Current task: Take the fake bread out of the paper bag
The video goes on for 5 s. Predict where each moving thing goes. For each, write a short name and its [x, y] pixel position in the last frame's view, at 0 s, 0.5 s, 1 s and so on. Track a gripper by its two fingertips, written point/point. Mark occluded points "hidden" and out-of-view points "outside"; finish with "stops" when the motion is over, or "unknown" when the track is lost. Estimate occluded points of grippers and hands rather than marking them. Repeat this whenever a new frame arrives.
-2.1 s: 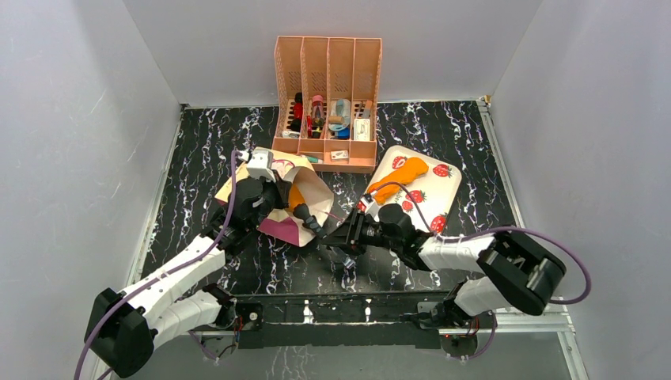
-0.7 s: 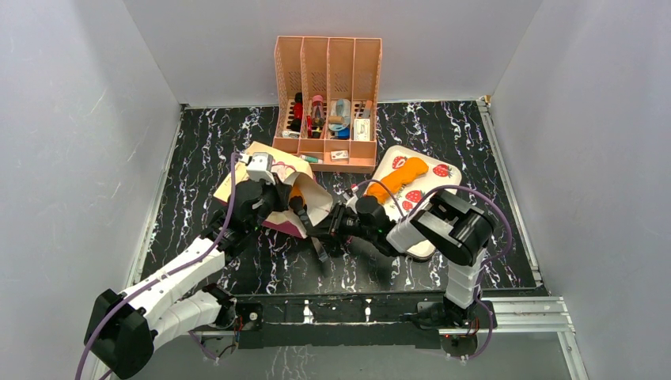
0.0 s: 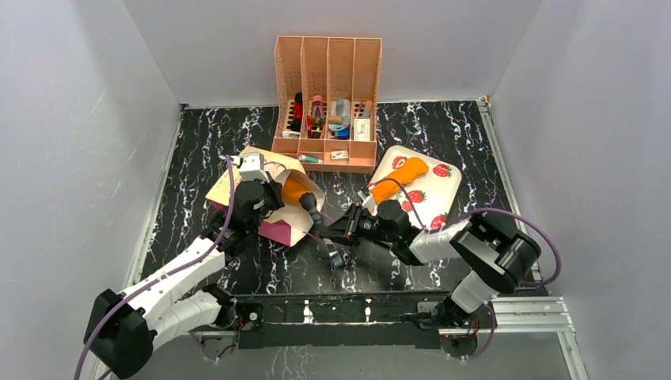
paper bag: [266, 196] [260, 194] [261, 192] [267, 190] [278, 188] stops
smooth orange bread loaf: [287, 189] [297, 194] [319, 193] [347, 191] [359, 199] stops
black tongs: [322, 230] [335, 233] [353, 228] [374, 218] [392, 197] [383, 211] [378, 226] [375, 235] [373, 240] [369, 243] [367, 245]
robot's left gripper: [279, 184]/[279, 184] [272, 179]/[272, 179] [269, 178]/[269, 178] [280, 176]/[280, 176] [296, 173]/[296, 173] stops
robot's right gripper: [319, 234]/[319, 235] [334, 239]/[334, 239] [349, 241]/[350, 241] [371, 226]/[371, 226] [390, 198]/[391, 198] [378, 220]/[383, 222] [376, 237]/[382, 240] [371, 242]/[379, 244] [368, 245]/[376, 247] [365, 246]/[374, 248] [366, 246]/[369, 246]

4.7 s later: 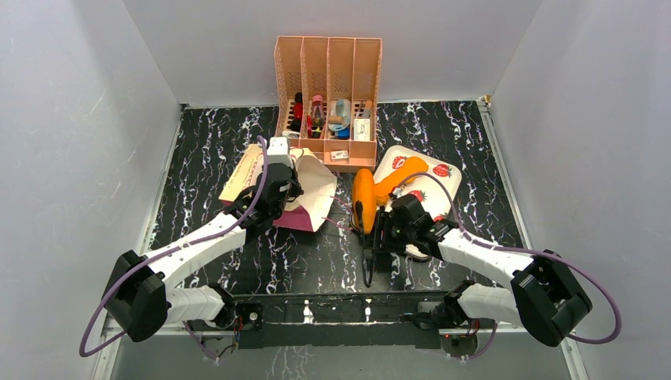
black tongs: [368, 245] [366, 245] [336, 247] [333, 247] [333, 247] [333, 247] [333, 247] [333, 247] [334, 247] [336, 250] [343, 258]
robot's right gripper: [365, 246]/[374, 248] [366, 246]/[369, 246] [369, 237]/[370, 237] [359, 243]/[366, 242] [341, 204]/[373, 200] [310, 218]/[339, 227] [307, 243]/[333, 257] [309, 249]/[330, 260] [315, 249]/[323, 254] [327, 264]/[334, 267] [340, 272]/[346, 274]

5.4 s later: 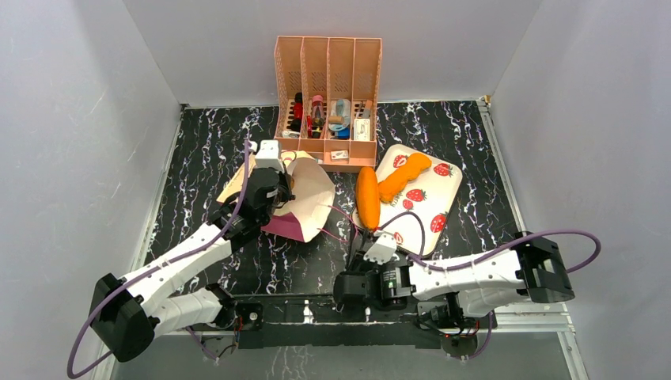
black tongs: [354, 261] [357, 261] [360, 261] [363, 261] [365, 261] [369, 259] [373, 249] [374, 245] [373, 243] stops
robot's right gripper: [346, 278]/[351, 279] [365, 272]/[371, 274] [376, 263]/[391, 266] [363, 268]/[388, 266] [359, 272]/[383, 268] [367, 272]/[379, 270] [367, 267]/[377, 265] [370, 246]/[379, 246] [364, 245]/[379, 243] [362, 245]/[380, 243] [369, 243]/[371, 243]

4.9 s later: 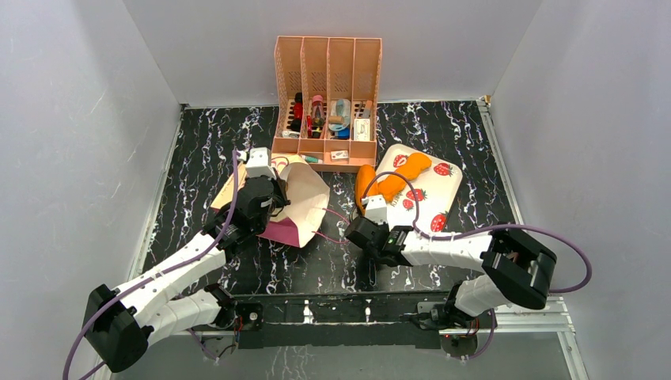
smooth orange bread loaf: [366, 195] [364, 197] [365, 185] [405, 169] [444, 182] [425, 185] [425, 185] [425, 186] [424, 188] stops
black tongs: [369, 240] [370, 241] [370, 235] [397, 220] [424, 223] [411, 225] [411, 225] [411, 226] [413, 230] [413, 234] [412, 237]
robot's right gripper: [369, 244]/[372, 243] [368, 243]/[372, 243] [366, 233]/[371, 233] [395, 218]/[399, 220] [420, 227]/[424, 229] [407, 225]/[411, 226] [405, 224]/[415, 228] [405, 228]/[416, 232] [403, 228]/[415, 233] [404, 230]/[413, 234] [401, 233]/[411, 238]

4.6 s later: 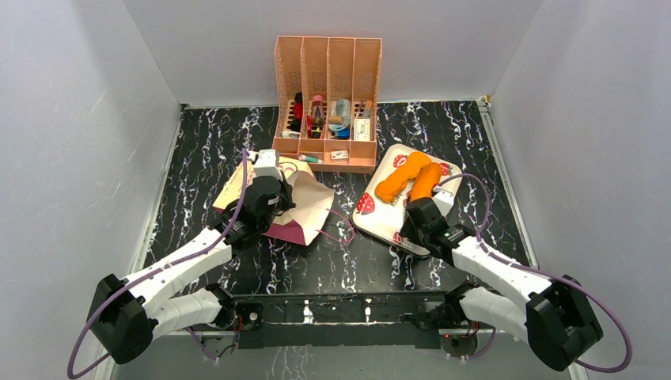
smooth orange bread loaf: [423, 190] [422, 193] [418, 196] [416, 199] [416, 203] [416, 206] stops
black tongs: [413, 234] [412, 238] [407, 243] [401, 247] [398, 249] [395, 251] [394, 253] [393, 254] [391, 253] [388, 251] [360, 256]
robot's right gripper: [404, 229]/[413, 233] [401, 233]/[411, 238] [397, 237]/[407, 242] [394, 240]/[406, 246] [391, 247]/[400, 251] [390, 256]/[399, 260] [388, 258]/[397, 261] [392, 258]/[399, 261] [398, 252]/[399, 253] [398, 250]/[398, 250] [370, 251]/[370, 251]

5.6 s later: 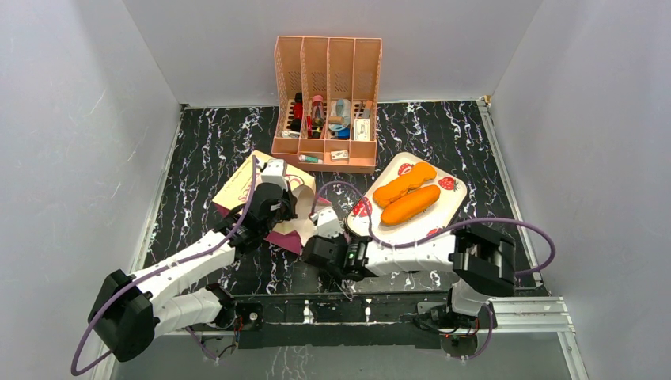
black tongs: [325, 261] [315, 237] [315, 236] [316, 237] [317, 237] [317, 239] [317, 240] [318, 240] [320, 240] stops
robot's right gripper: [331, 255]/[331, 255] [319, 229]/[319, 229] [317, 226]/[325, 221] [323, 212]/[343, 205] [315, 232]/[338, 220] [311, 249]/[330, 237] [307, 245]/[325, 234] [309, 241]/[325, 232] [313, 237]/[320, 233] [311, 227]/[316, 225] [301, 231]/[313, 227]

